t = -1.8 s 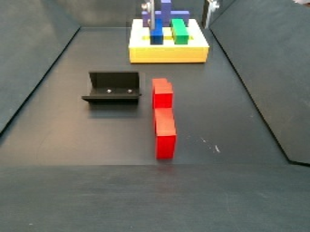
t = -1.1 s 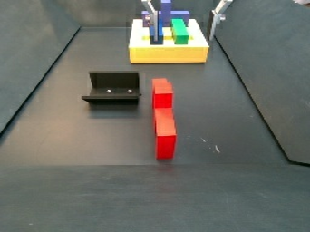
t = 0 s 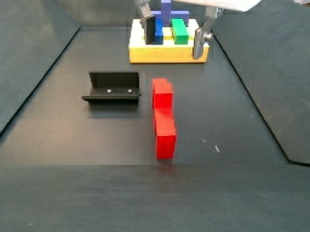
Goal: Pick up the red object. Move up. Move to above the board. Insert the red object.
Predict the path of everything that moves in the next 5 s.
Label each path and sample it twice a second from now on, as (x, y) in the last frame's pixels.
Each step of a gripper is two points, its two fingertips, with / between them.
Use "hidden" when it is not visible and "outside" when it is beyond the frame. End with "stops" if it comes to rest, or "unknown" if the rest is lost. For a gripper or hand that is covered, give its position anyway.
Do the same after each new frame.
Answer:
red three-legged block: (164, 119) (164, 119) (164, 119) (164, 119) (164, 119) (164, 119) (163, 117) (161, 115) (161, 115) (163, 117) (166, 83)
gripper: (150, 42)/(193, 55) (150, 47)/(183, 66) (155, 62)/(171, 85) (160, 73)/(166, 101) (157, 84)/(159, 113) (155, 88)/(157, 116) (159, 86)/(162, 114) (158, 91)/(159, 103) (157, 92)/(158, 105) (159, 93)/(161, 105) (161, 75)/(163, 87)

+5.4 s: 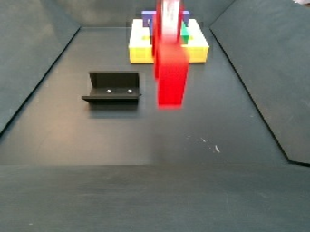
red three-legged block: (169, 55) (173, 4) hidden hidden hidden hidden hidden (165, 2) (168, 6) (169, 11) (169, 15)
gripper: (164, 22)/(166, 32) outside outside outside outside outside outside outside outside (163, 0)/(176, 1) (162, 6)/(175, 6)

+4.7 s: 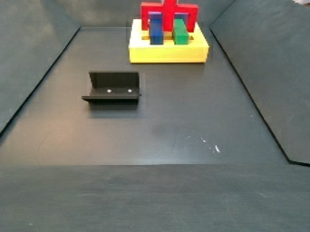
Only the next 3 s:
red three-legged block: (169, 13) (169, 17) (169, 21) (169, 22) (169, 23) (169, 25) (169, 27)
gripper: (162, 3)/(175, 3) (163, 8)/(176, 8) (161, 11)/(174, 11) (162, 13)/(175, 14) (162, 13)/(175, 13) (162, 13)/(174, 13) (162, 22)/(174, 22)

